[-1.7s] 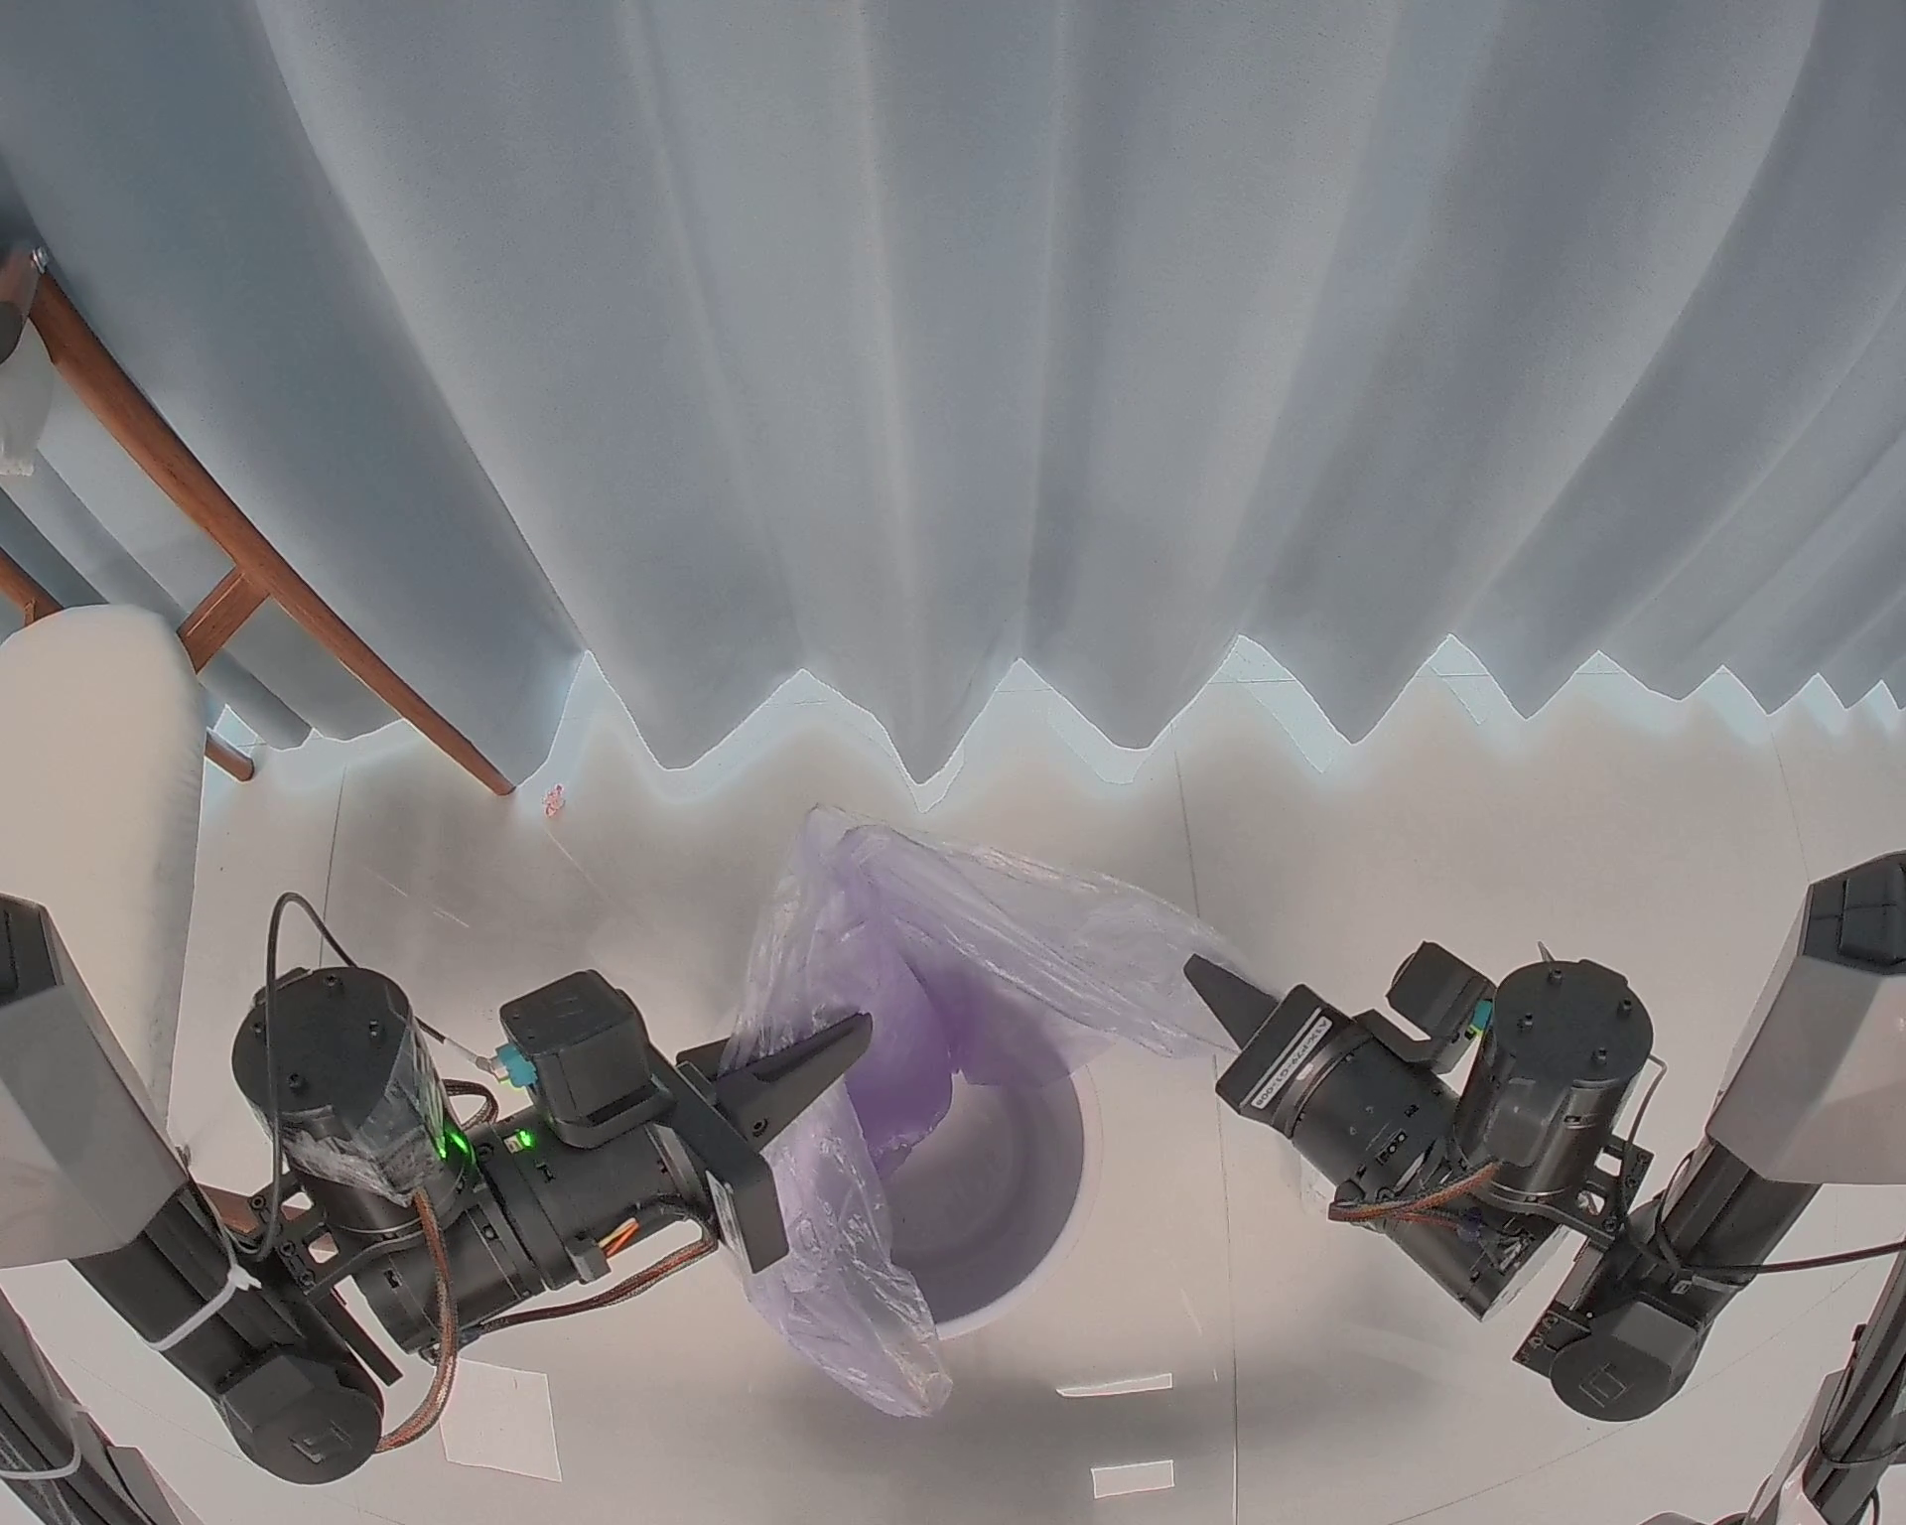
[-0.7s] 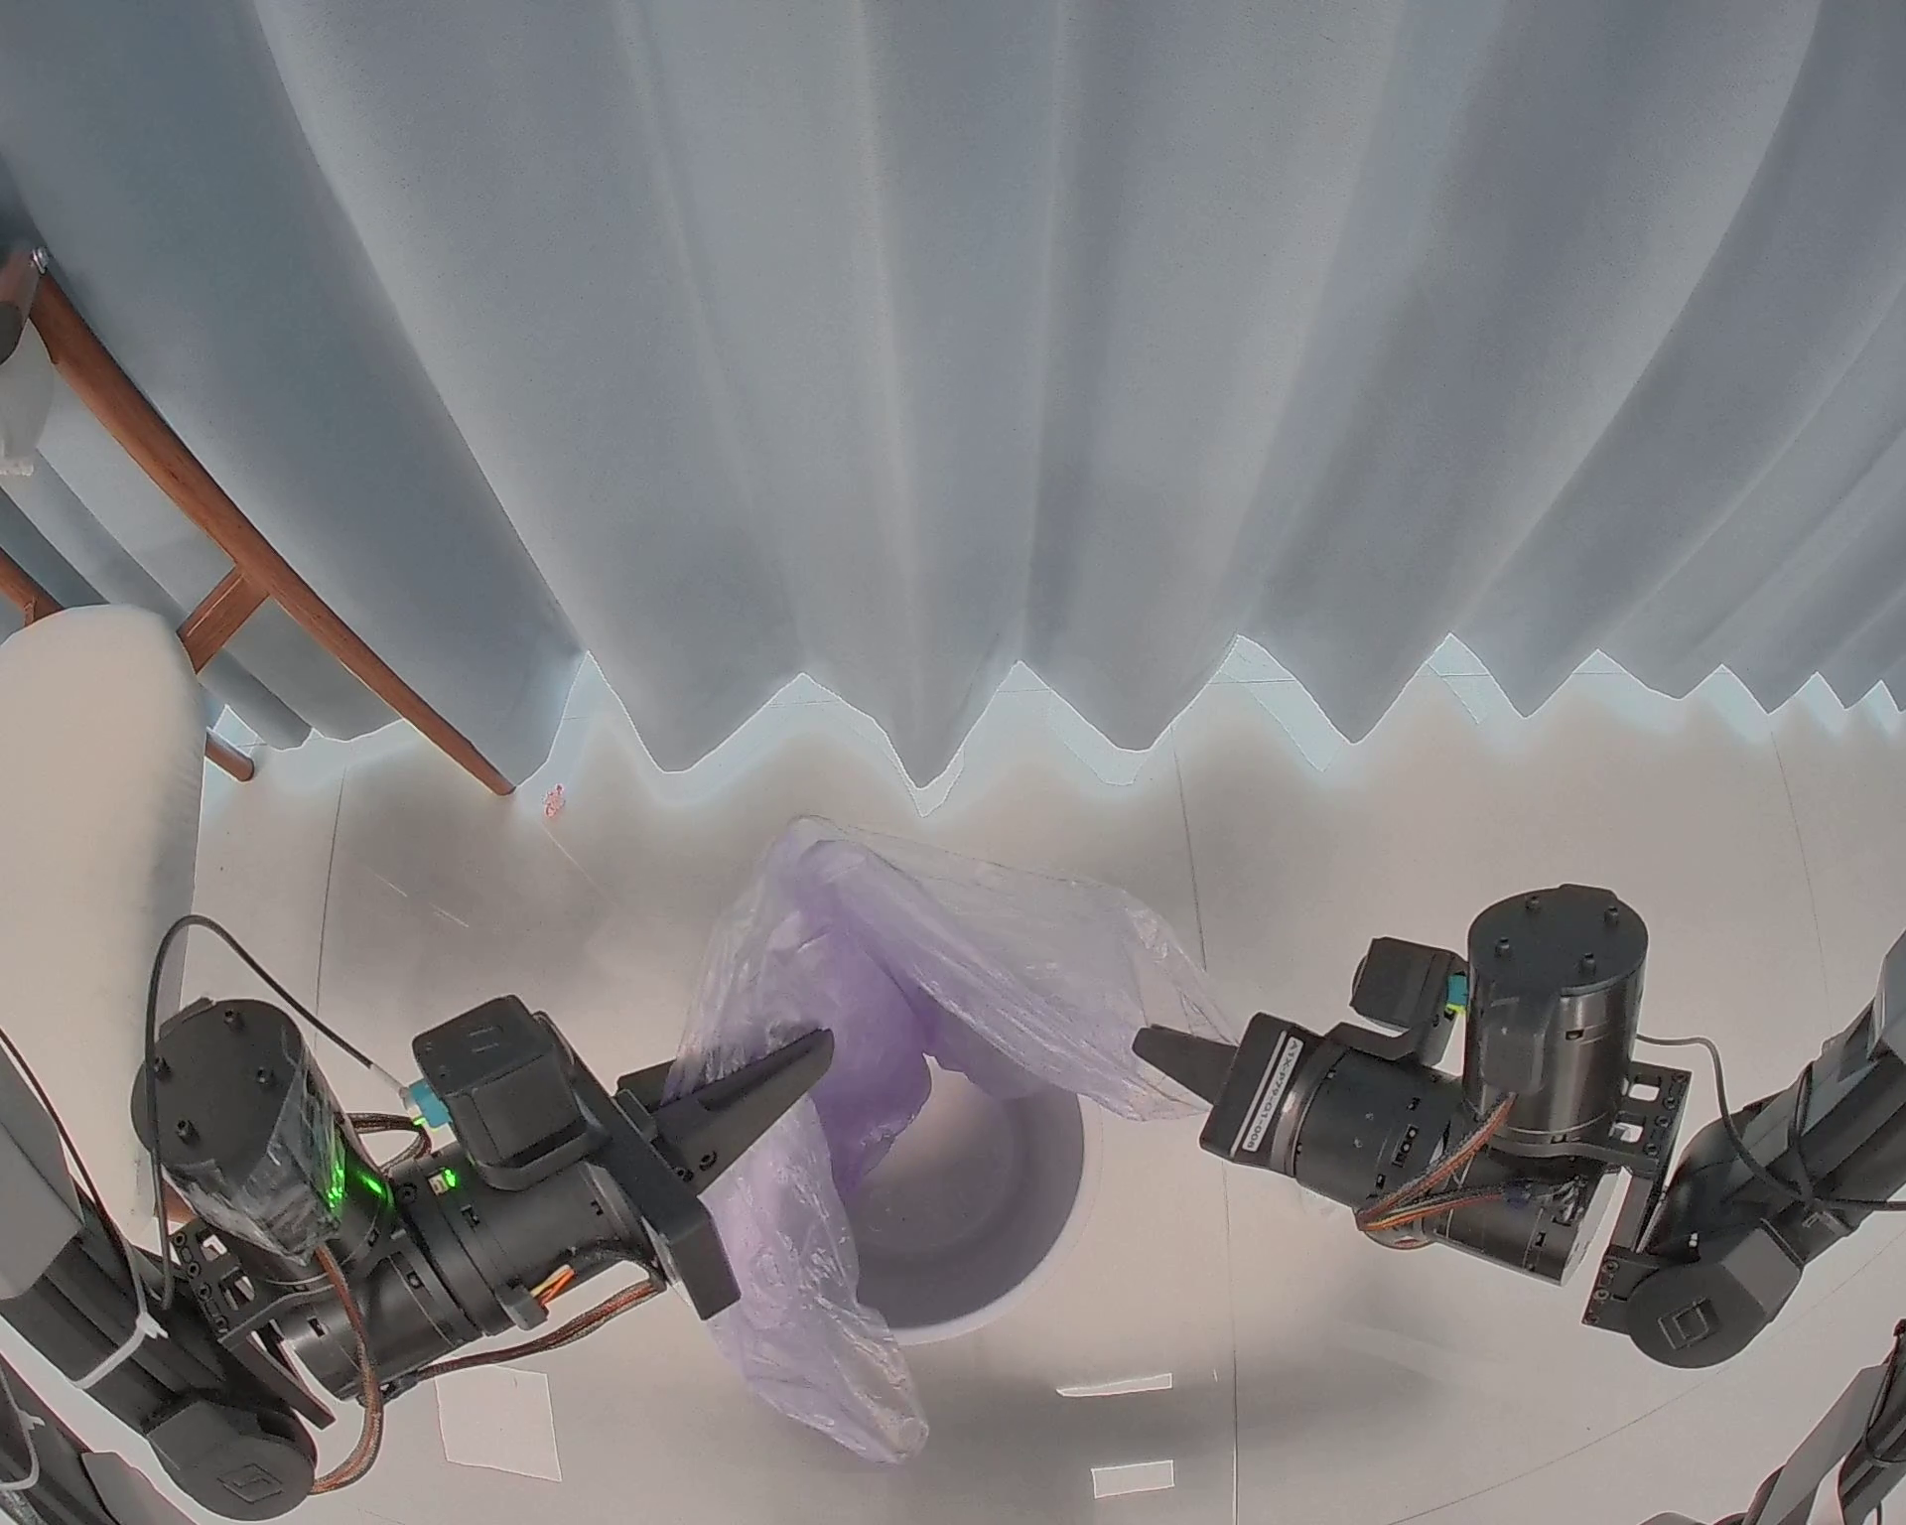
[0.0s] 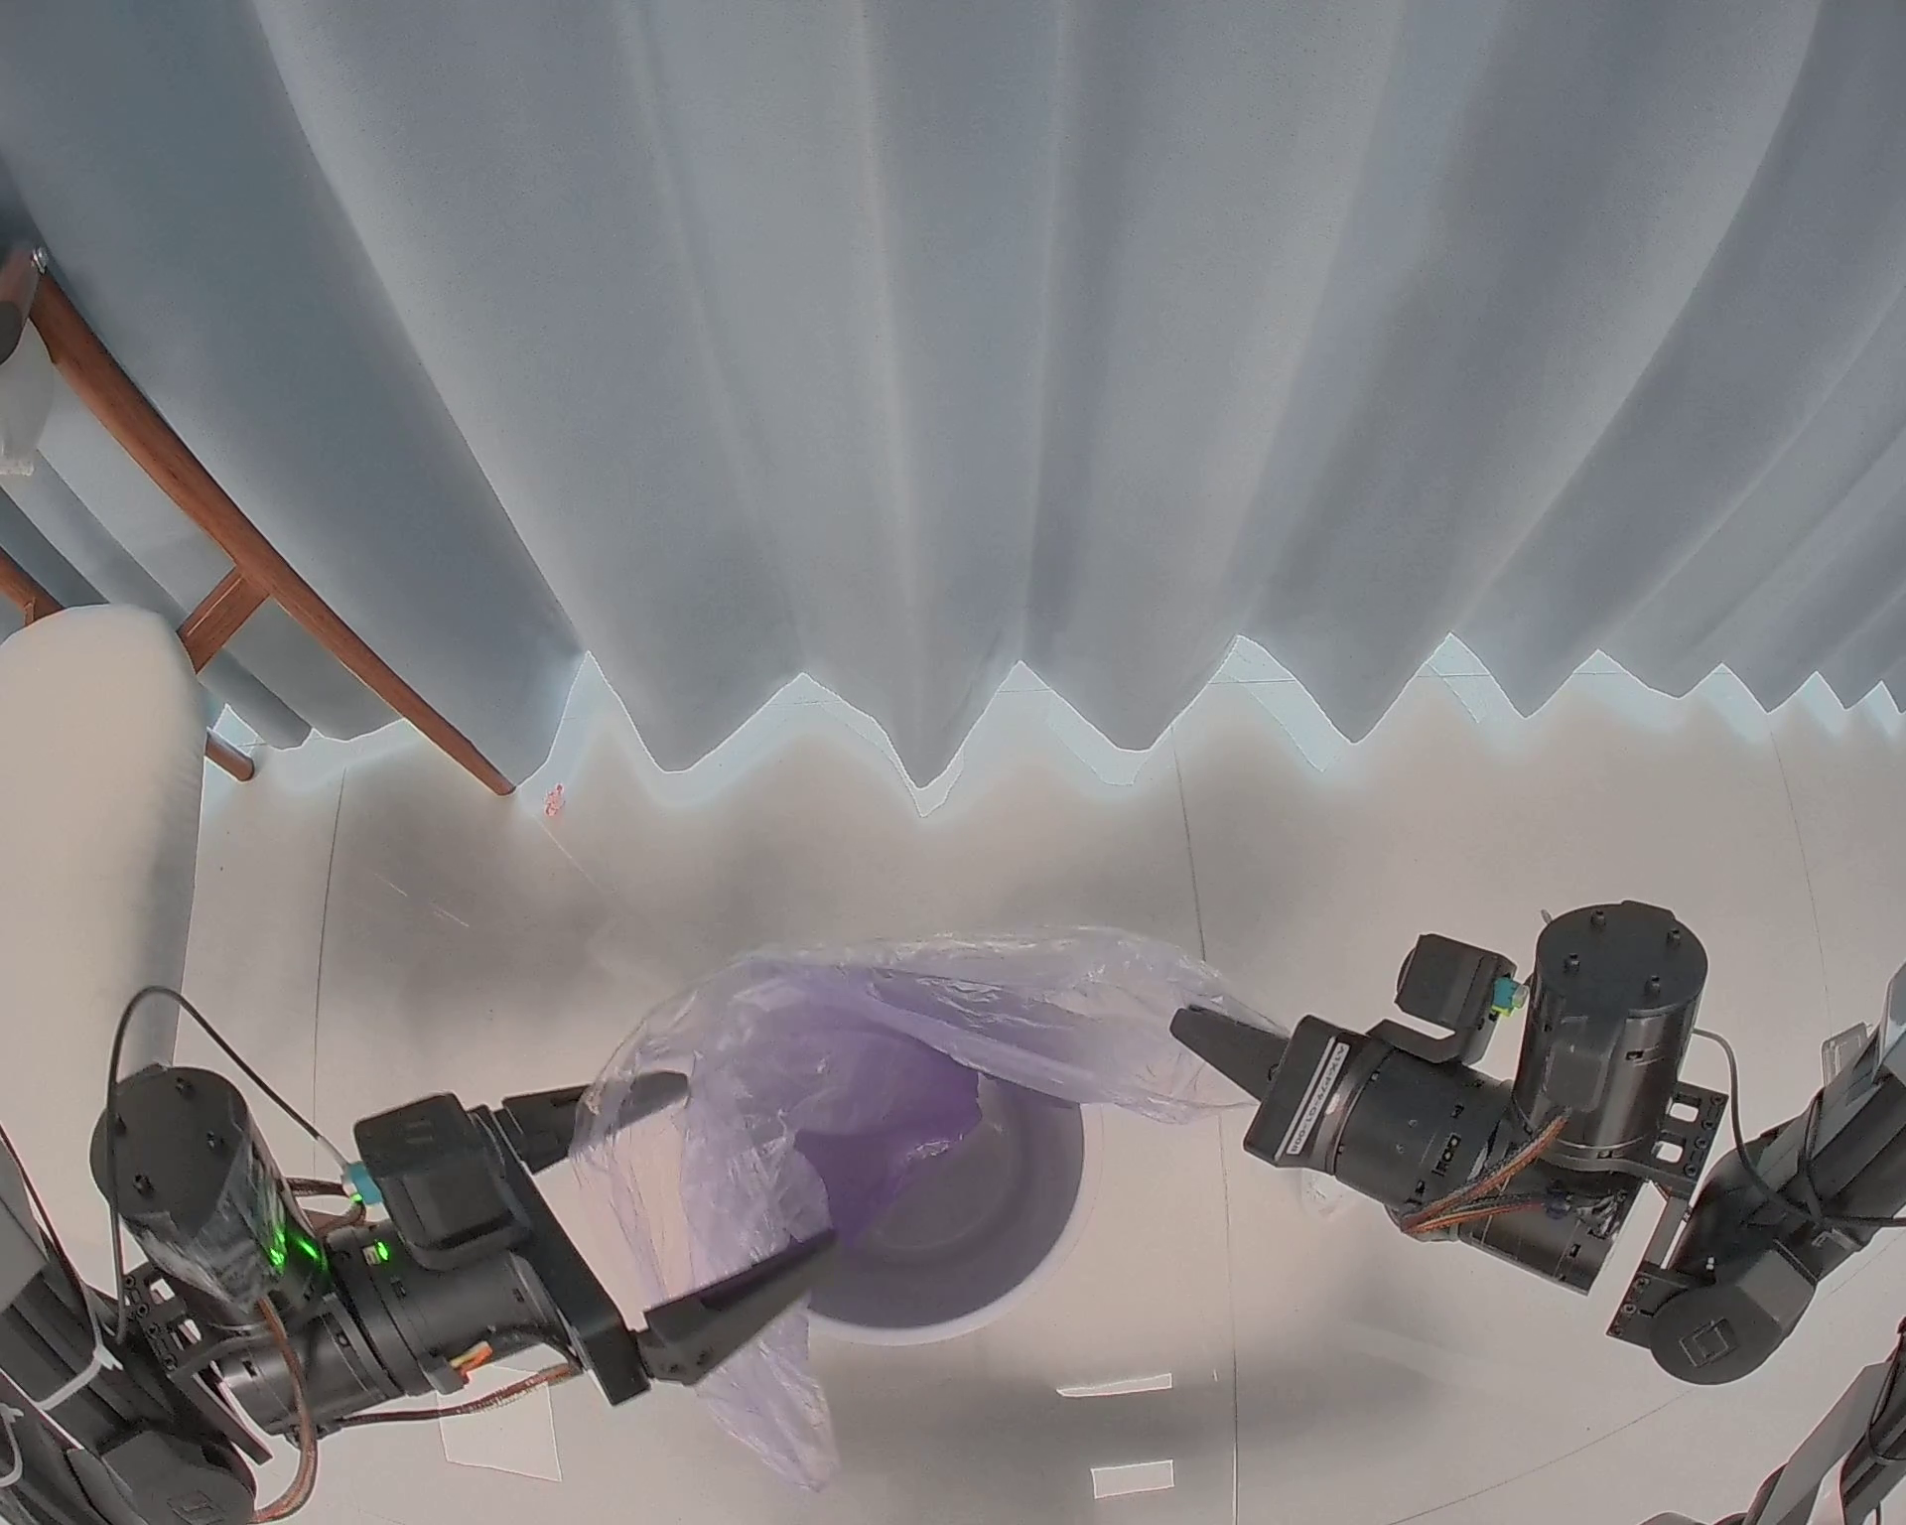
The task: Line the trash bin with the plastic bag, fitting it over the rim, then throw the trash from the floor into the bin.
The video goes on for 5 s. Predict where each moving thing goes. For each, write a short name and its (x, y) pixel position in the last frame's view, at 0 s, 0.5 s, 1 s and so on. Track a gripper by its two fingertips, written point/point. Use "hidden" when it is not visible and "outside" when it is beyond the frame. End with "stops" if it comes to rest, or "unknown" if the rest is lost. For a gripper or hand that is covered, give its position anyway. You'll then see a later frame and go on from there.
translucent purple plastic bag: (858, 1123) (866, 1127) (866, 1130) (863, 1130) (875, 1120) (887, 1111) (873, 1105) (878, 1075) (902, 1045) stops
robot's left gripper: (675, 1078)/(822, 1231) (562, 973)/(704, 1090) (535, 1019)/(660, 1133) (581, 1080)/(718, 1181) (618, 1122)/(739, 1200) (733, 1156)/(739, 1159) (785, 1149)/(792, 1151) (777, 1092)/(783, 1092) (787, 1024)/(793, 1022) (764, 976)/(770, 974) (771, 994)/(777, 992)
robot's right gripper: (1188, 1029)/(1194, 1031) (1200, 1020)/(1206, 1022) (1201, 1018)/(1207, 1020) (1198, 1016)/(1204, 1018) (1202, 1007)/(1208, 1009) (1207, 996)/(1212, 998) (1159, 1087)/(1165, 1088) (1114, 1004)/(1121, 1007) (1177, 847)/(1183, 851) (1189, 859)/(1195, 864) (1093, 992)/(1205, 1062)

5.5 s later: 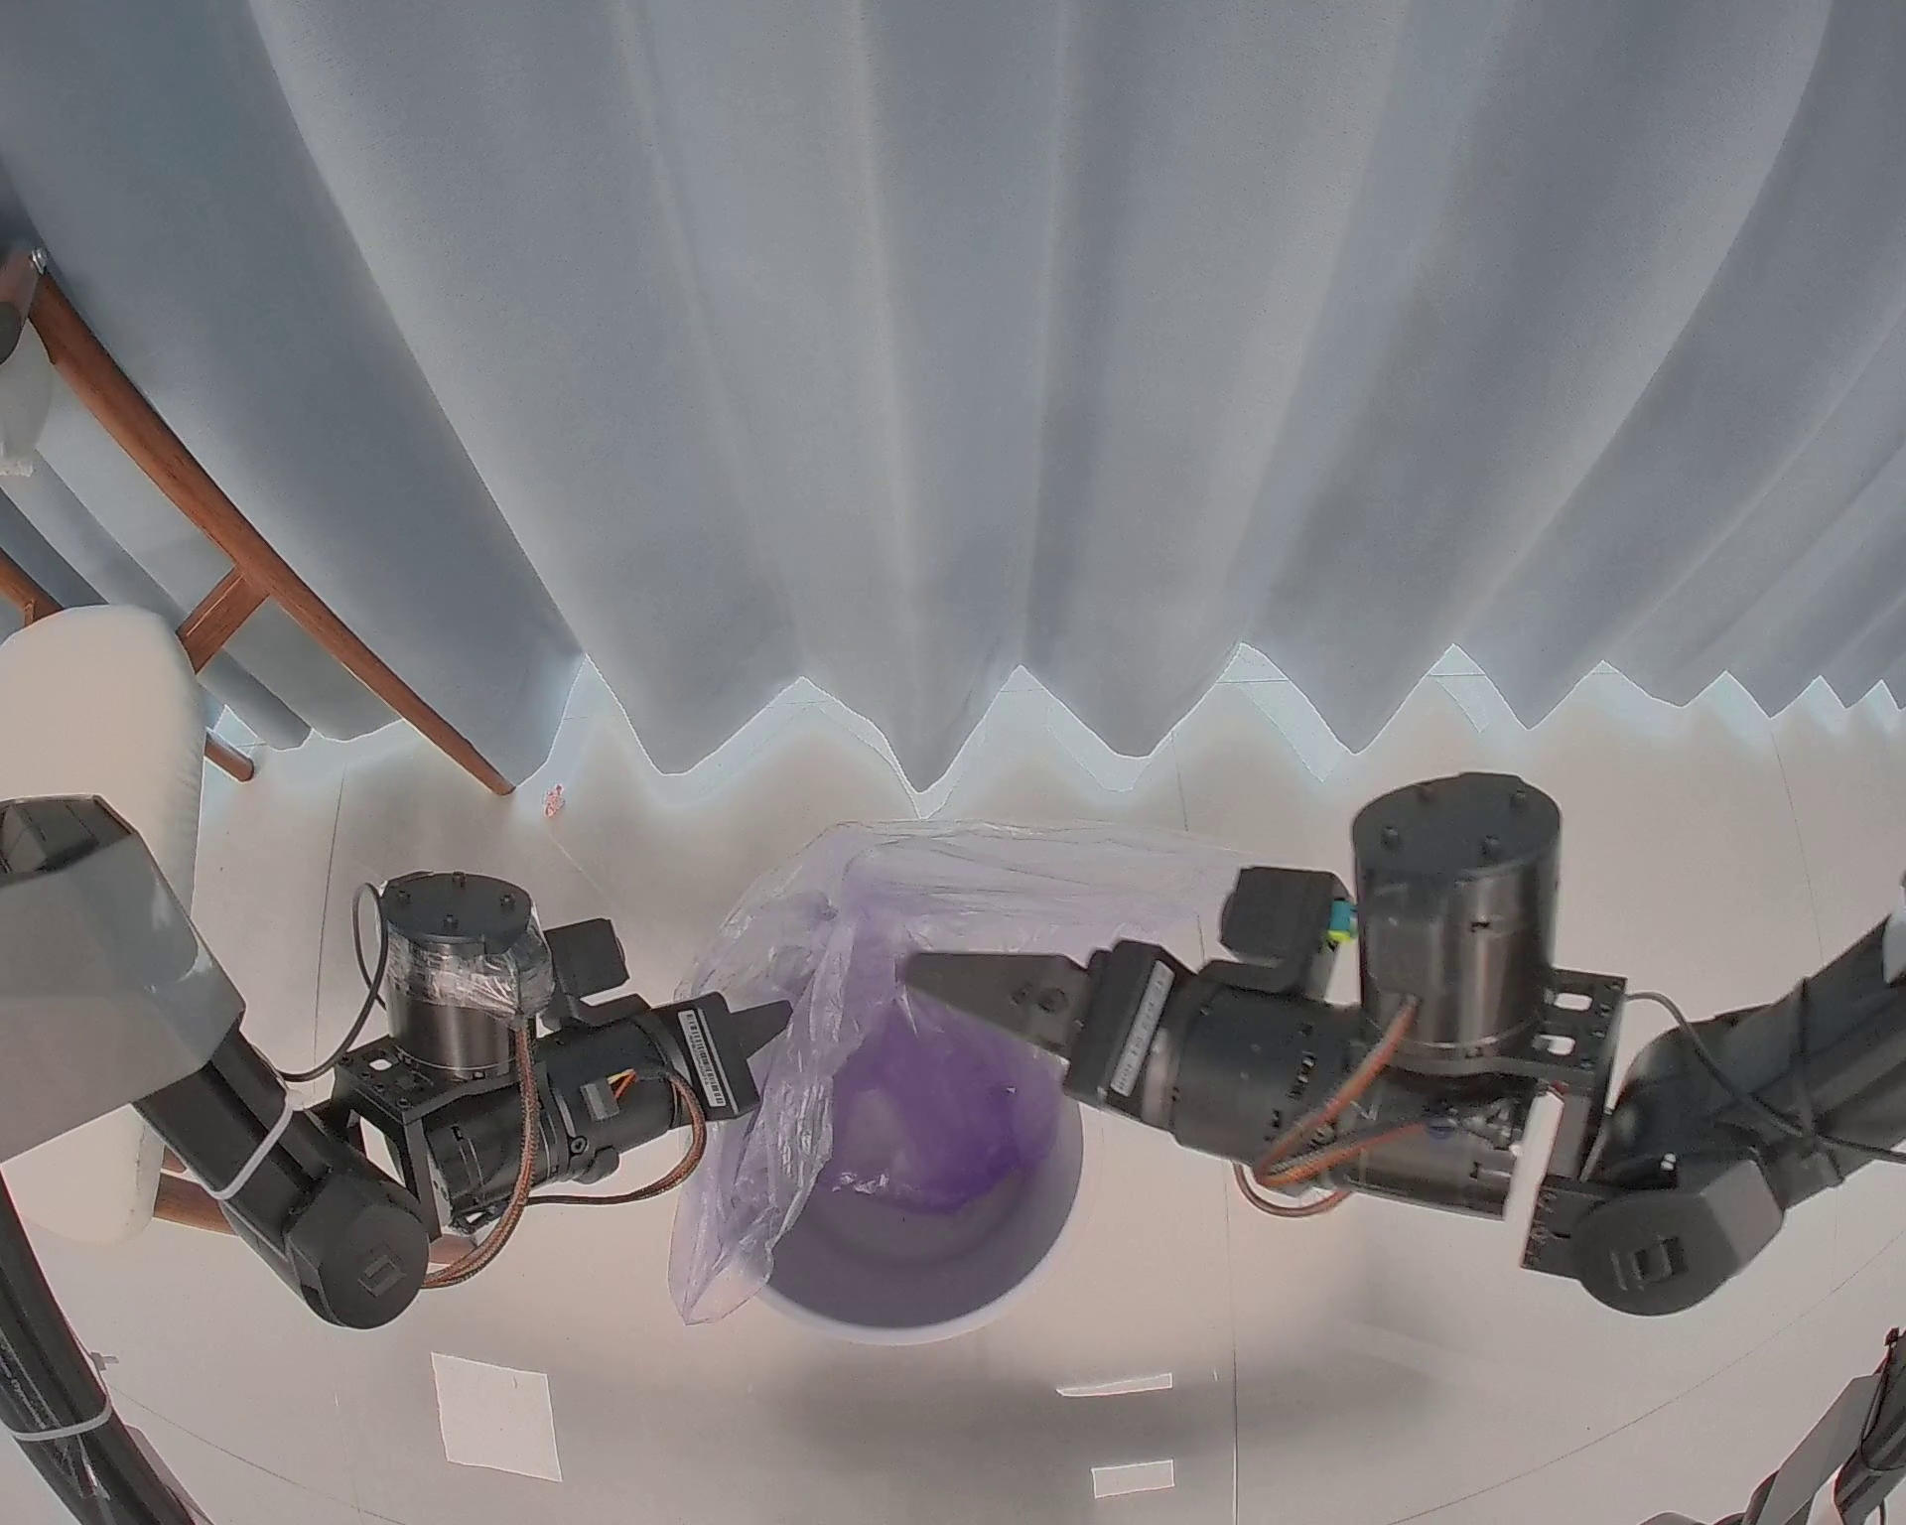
translucent purple plastic bag: (905, 1031) (907, 1050) (908, 1069) (920, 1090) (923, 1081) (909, 1036) (918, 1038) (929, 1033) (894, 998) (870, 968) (868, 996)
robot's left gripper: (779, 1012)/(785, 1011) (782, 1028)/(788, 1027) (776, 1022)/(782, 1021) (779, 1028)/(785, 1027) (720, 972)/(726, 971) (658, 920)/(664, 918) (652, 895)/(659, 894) (696, 925)/(702, 923) (692, 876)/(697, 872) (641, 847)/(646, 842) (630, 937)/(635, 933)
robot's right gripper: (909, 971)/(1046, 1041) (790, 873)/(941, 952) (934, 961)/(942, 965) (1027, 1061)/(1036, 1064) (1024, 1144)/(1144, 1174) (1027, 1062)/(1162, 1119) (1025, 1126)/(1049, 1141) (1112, 1135)/(1119, 1139) (1110, 865)/(1115, 871) (1109, 833)/(1114, 839) (1165, 1022)/(1170, 1026)

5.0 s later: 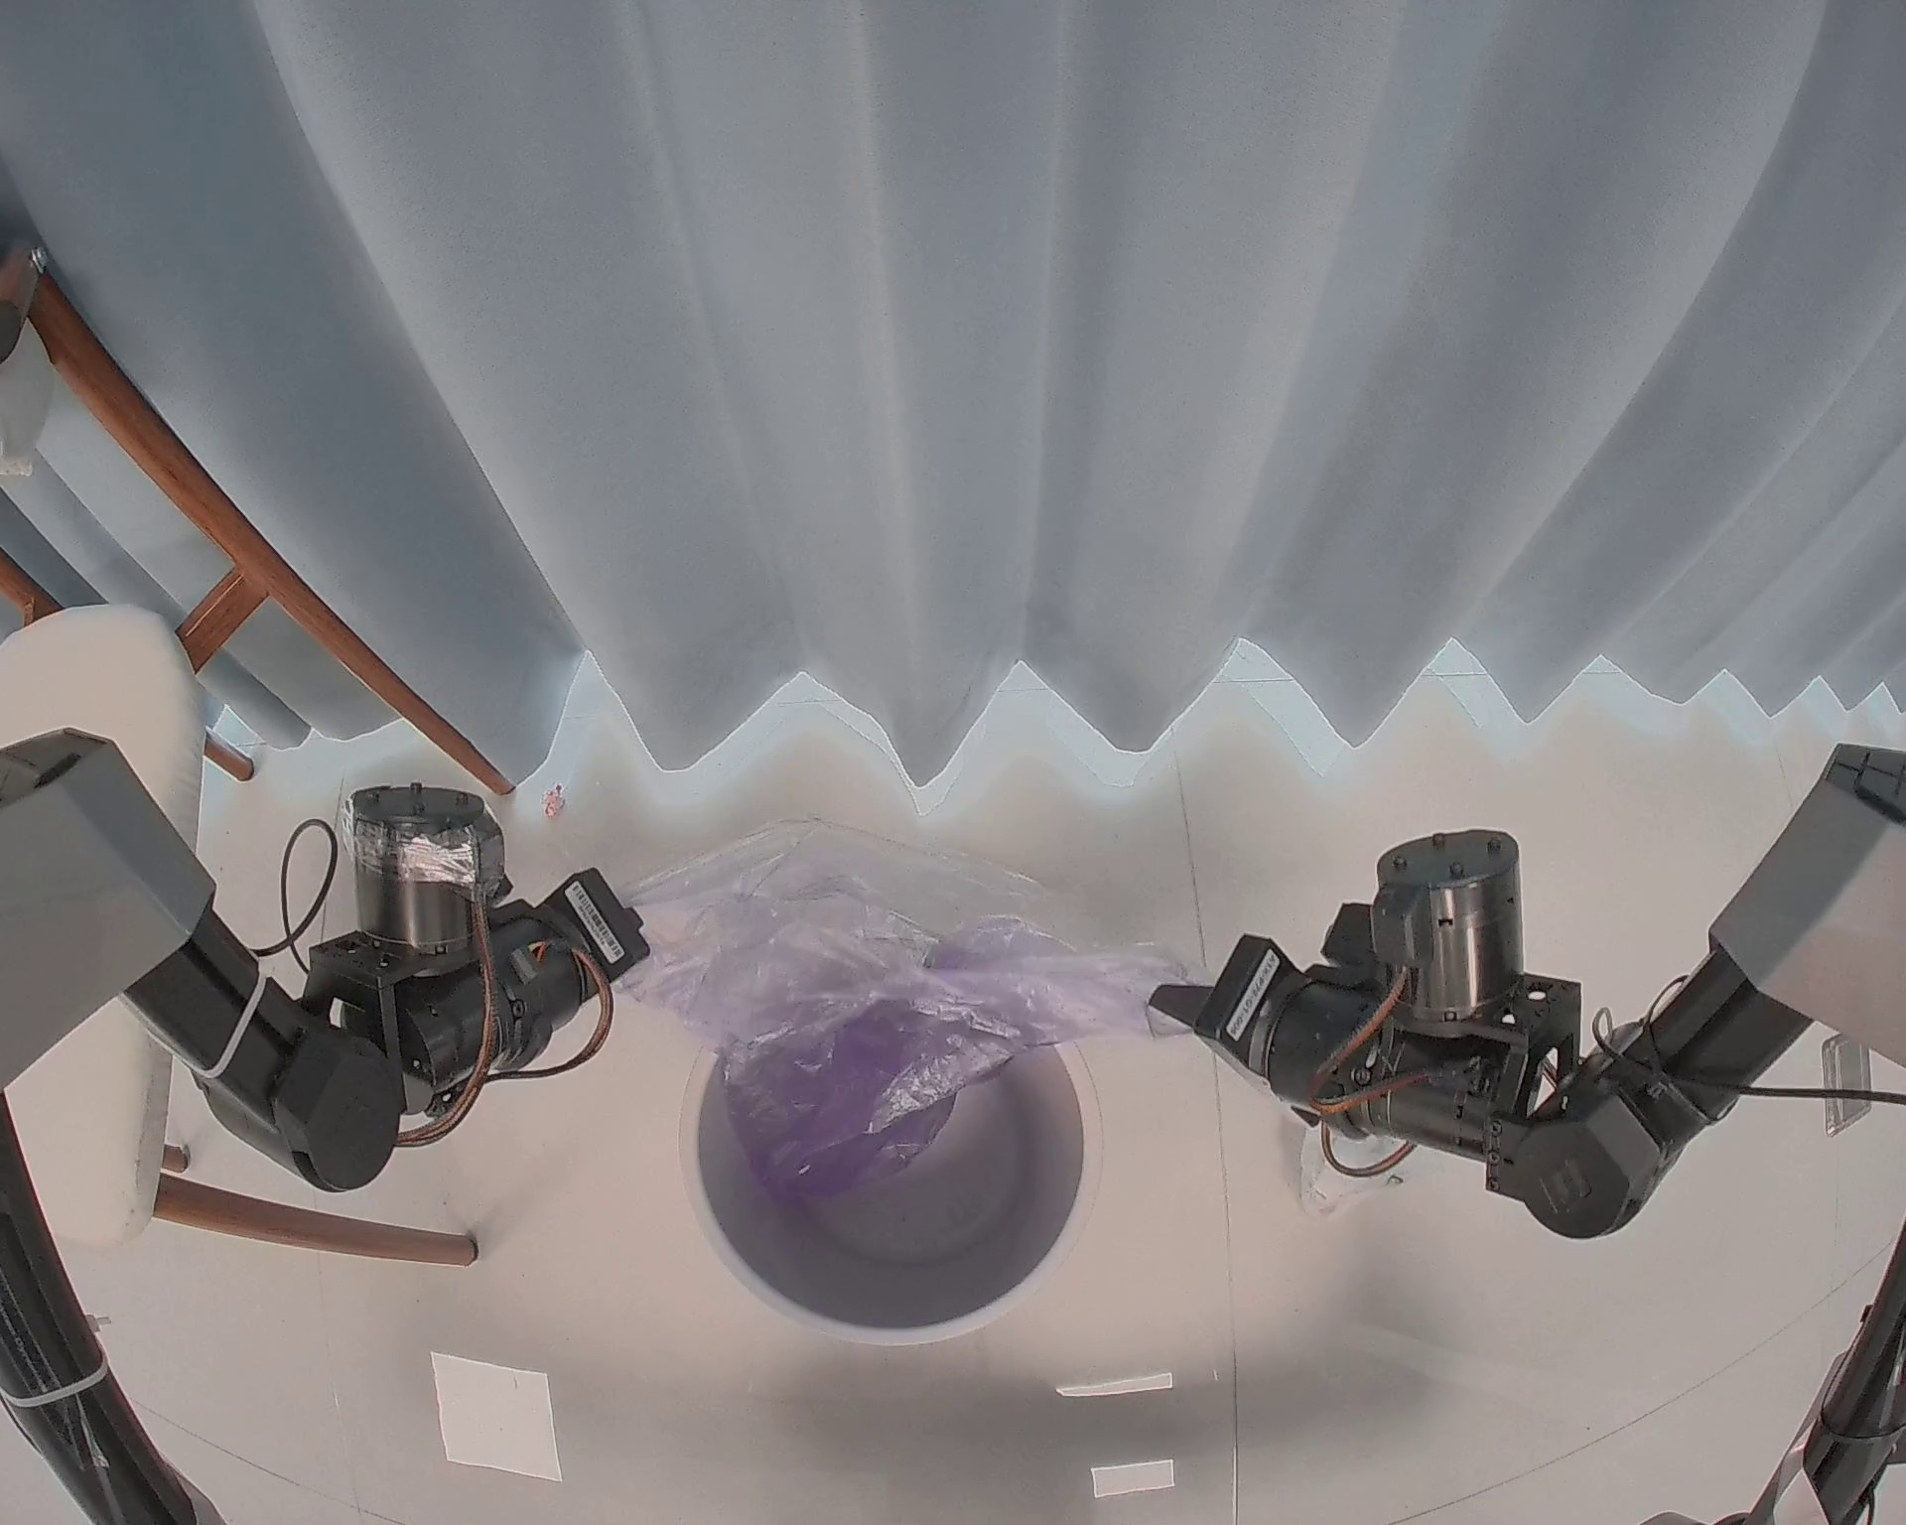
translucent purple plastic bag: (867, 992) (884, 1058) (900, 1098) (909, 1087) (919, 1075) (924, 1066) (926, 1061) (925, 1057) (924, 1054) (927, 1060) (951, 1121)
robot's left gripper: (631, 928)/(635, 924) (608, 1074)/(613, 1070) (581, 1038)/(586, 1034) (584, 1026)/(589, 1023) (561, 1054)/(630, 1008) (535, 1003)/(608, 965) (543, 1012)/(558, 1042) (536, 1027)/(501, 1110) (536, 1030)/(500, 1115) (559, 1067)/(535, 1158) (510, 946)/(486, 928)
robot's right gripper: (1163, 1010)/(1168, 1015) (1172, 1184)/(1178, 1187) (1157, 1210)/(1163, 1213) (1171, 1203)/(1189, 1211) (1146, 1186)/(1233, 1245) (1153, 1225)/(1233, 1271) (1058, 1317)/(1136, 1358) (854, 1283)/(961, 1346) (776, 1072)/(859, 1196) (810, 1099)/(853, 1168) (890, 1308)/(898, 1309)

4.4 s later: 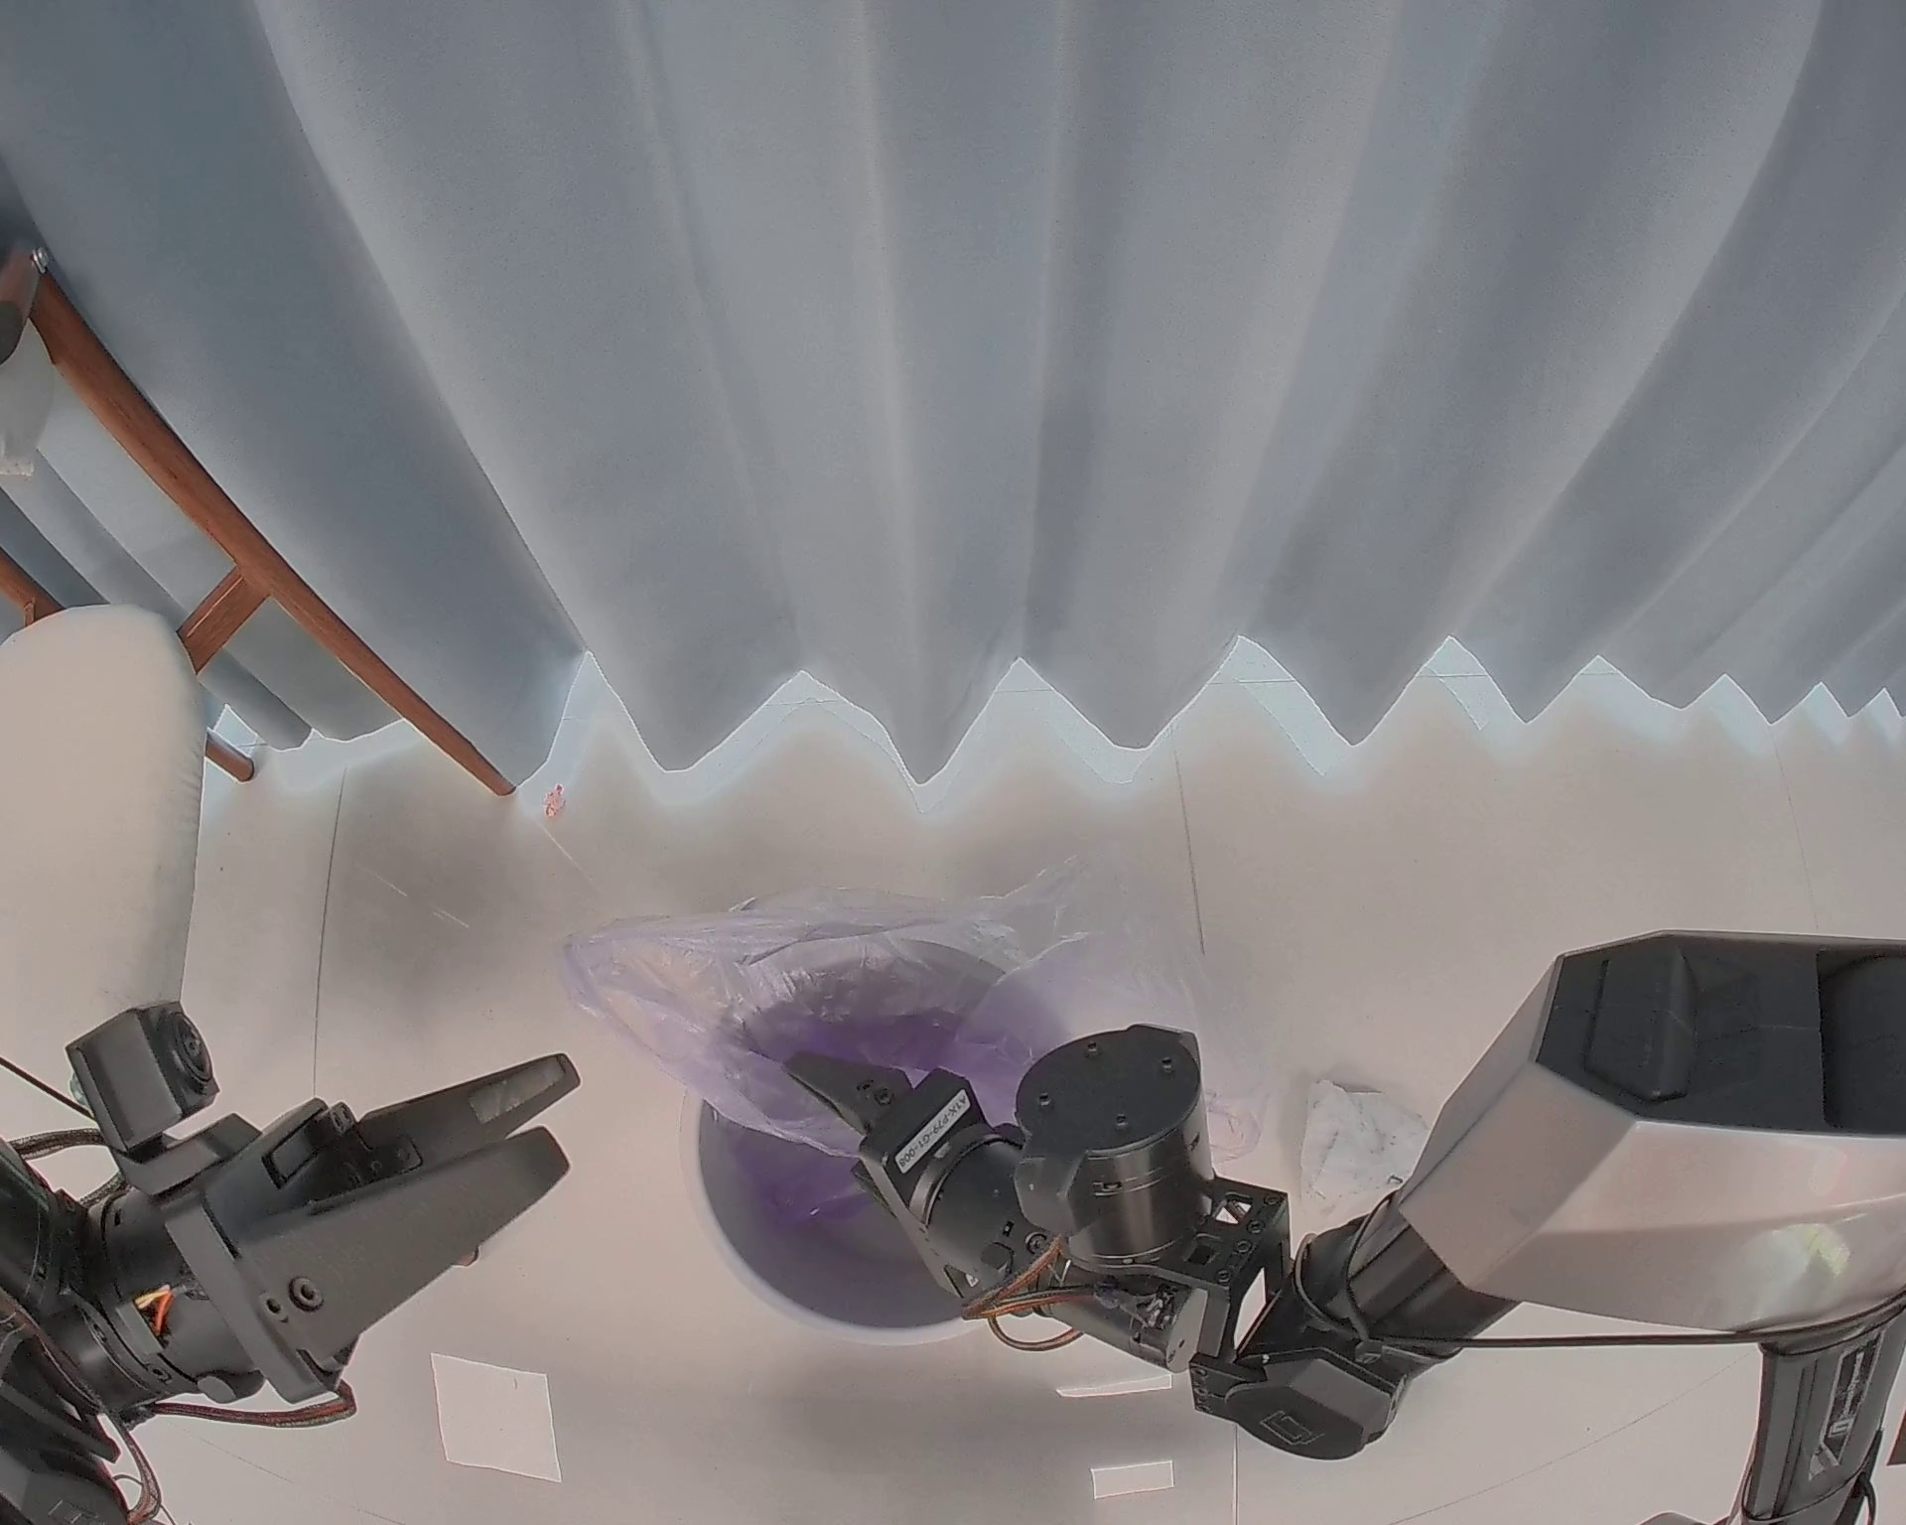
translucent purple plastic bag: (923, 1051) (948, 1113) (983, 1162) (983, 1152) (980, 1147) (973, 1149) (966, 1154) (967, 1153) (947, 1086) (921, 1003) (900, 994)
robot's left gripper: (559, 1067)/(535, 1156) (522, 968)/(497, 971) (478, 919)/(510, 887) (602, 1062)/(711, 1085) (795, 1044)/(953, 1151) (836, 1037)/(1001, 1147) (860, 1041)/(1016, 1144) (874, 1053)/(940, 1092) (785, 1036)/(793, 1038) (594, 970)/(601, 969) (584, 1091)/(590, 1090)
robot's right gripper: (799, 1078)/(860, 1176) (865, 1278)/(873, 1281) (1049, 1329)/(1057, 1325) (1073, 1301)/(1081, 1298) (1048, 1297)/(1056, 1293) (1038, 1288)/(1046, 1285) (1036, 1302)/(1044, 1298) (1038, 1300)/(1046, 1297) (1053, 1196)/(1061, 1194) (1175, 910)/(1182, 912) (1204, 959)/(1210, 961)

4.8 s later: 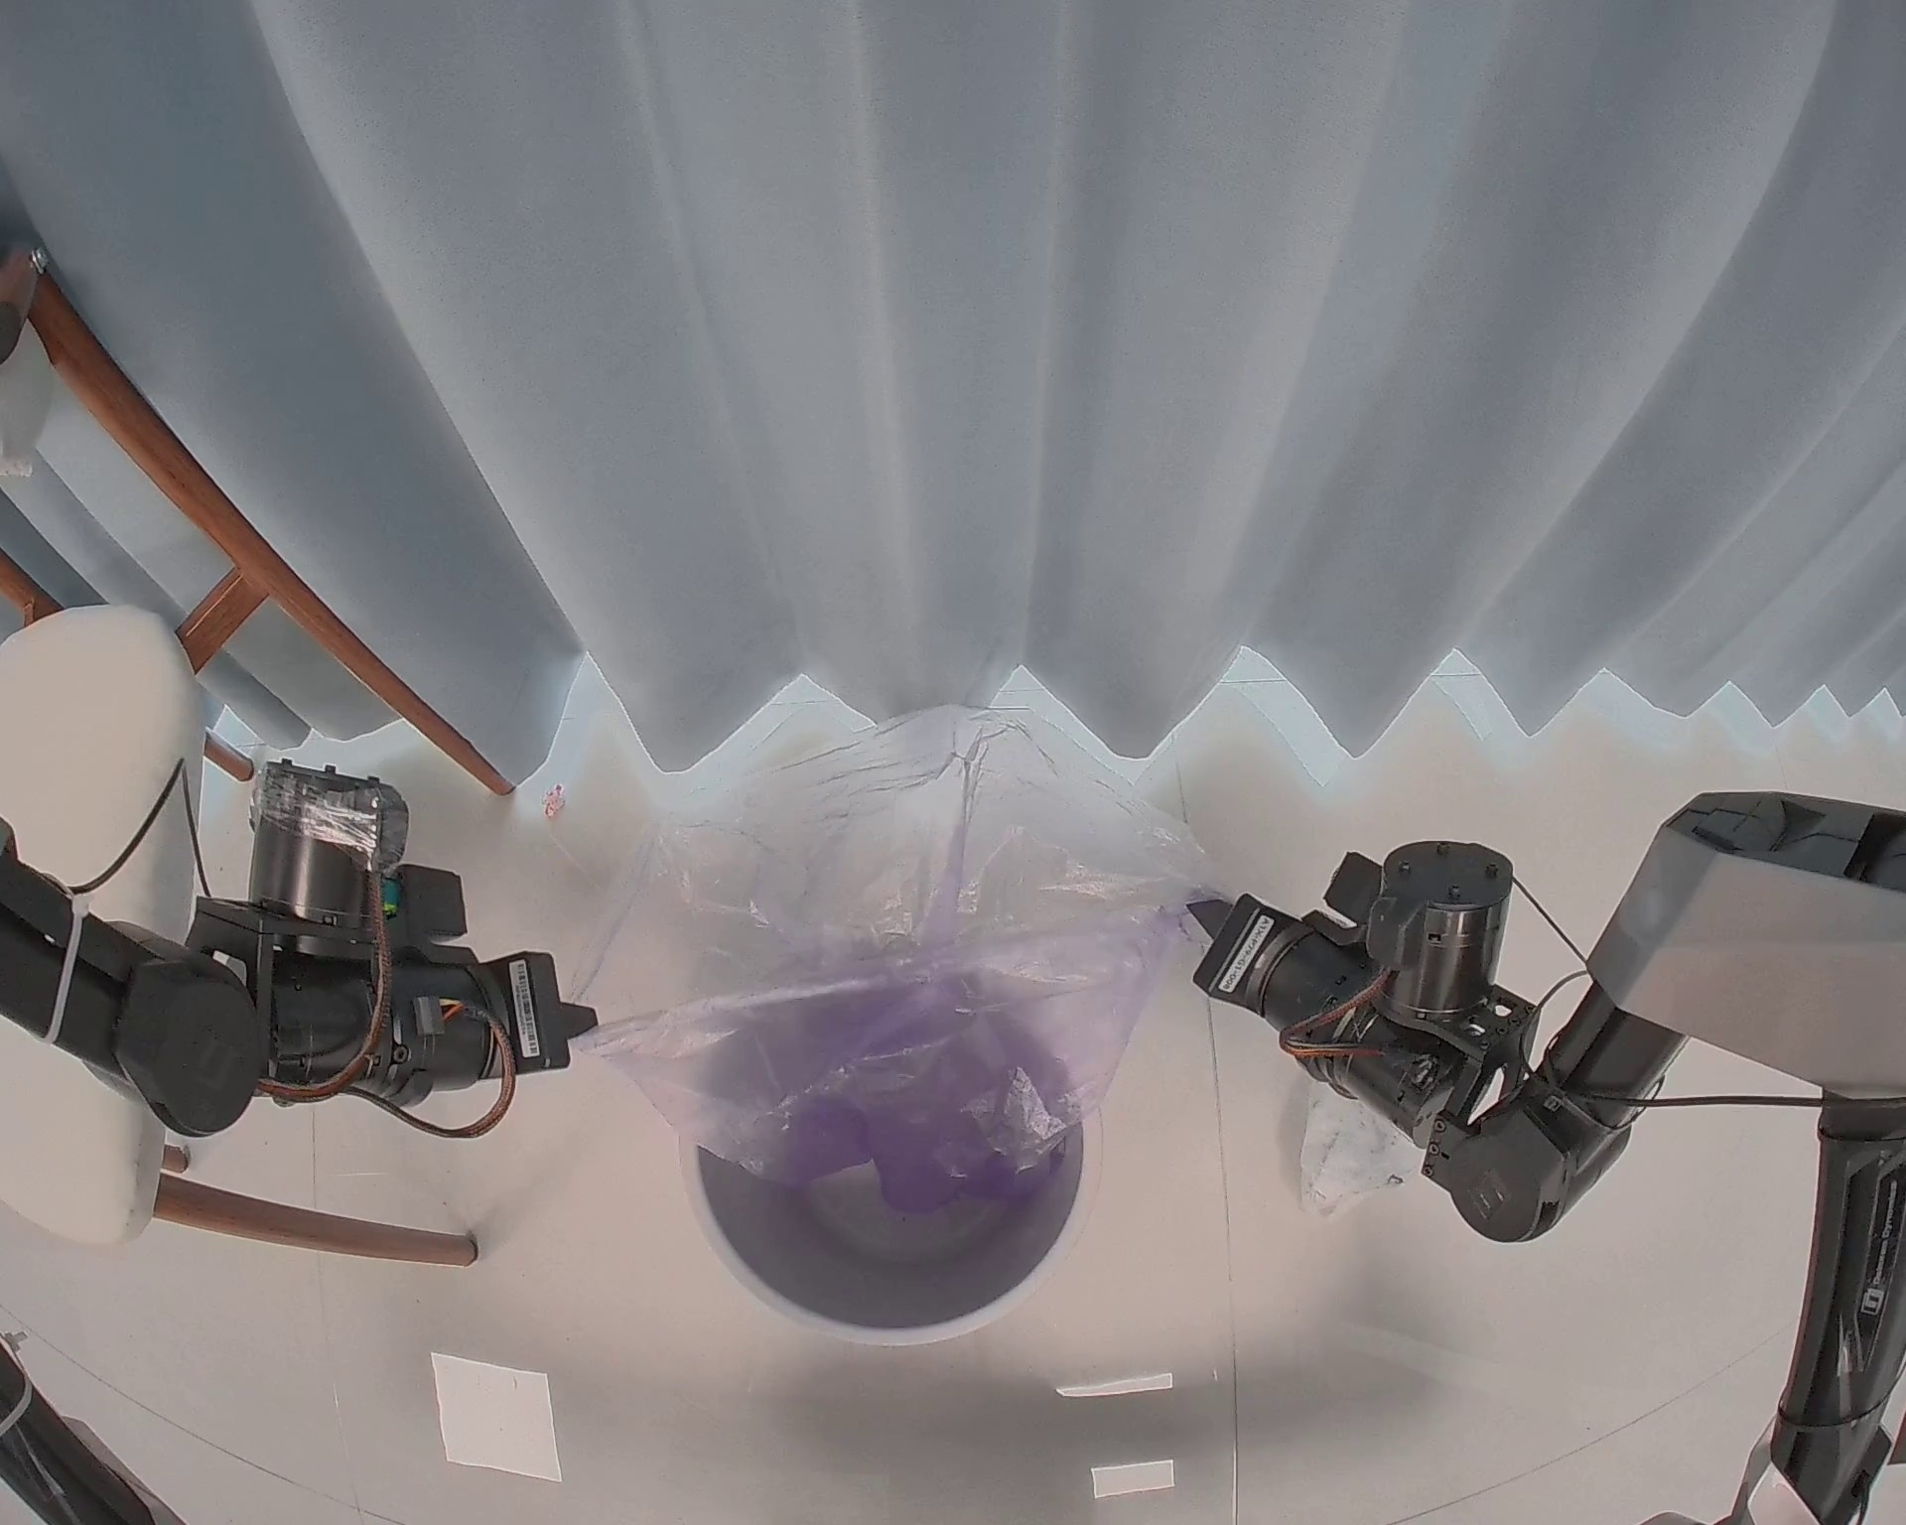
translucent purple plastic bag: (905, 953) (892, 1054) (878, 1155) (860, 1235) (830, 1205) (817, 1098) (841, 1109) (859, 1124) (870, 1121) (891, 1090) (896, 1082)
robot's left gripper: (586, 1023)/(592, 1022) (572, 1192)/(578, 1192) (567, 1247)/(573, 1248) (550, 1367)/(556, 1370) (560, 1309)/(566, 1312) (561, 1224)/(567, 1227) (566, 1249)/(572, 1253) (541, 1250)/(547, 1253) (566, 1155)/(572, 1157) (605, 1060)/(611, 1061) (589, 1018)/(595, 1019)
robot's right gripper: (1197, 906)/(1203, 908) (1206, 1073)/(1212, 1074) (1169, 1198)/(1175, 1198) (1176, 1365)/(1182, 1362) (1158, 1346)/(1164, 1343) (1127, 1216)/(1134, 1214) (1138, 1316)/(1144, 1313) (1139, 1286)/(1145, 1284) (1160, 1136)/(1166, 1136) (1186, 1019)/(1192, 1020) (1182, 1014)/(1189, 1015)

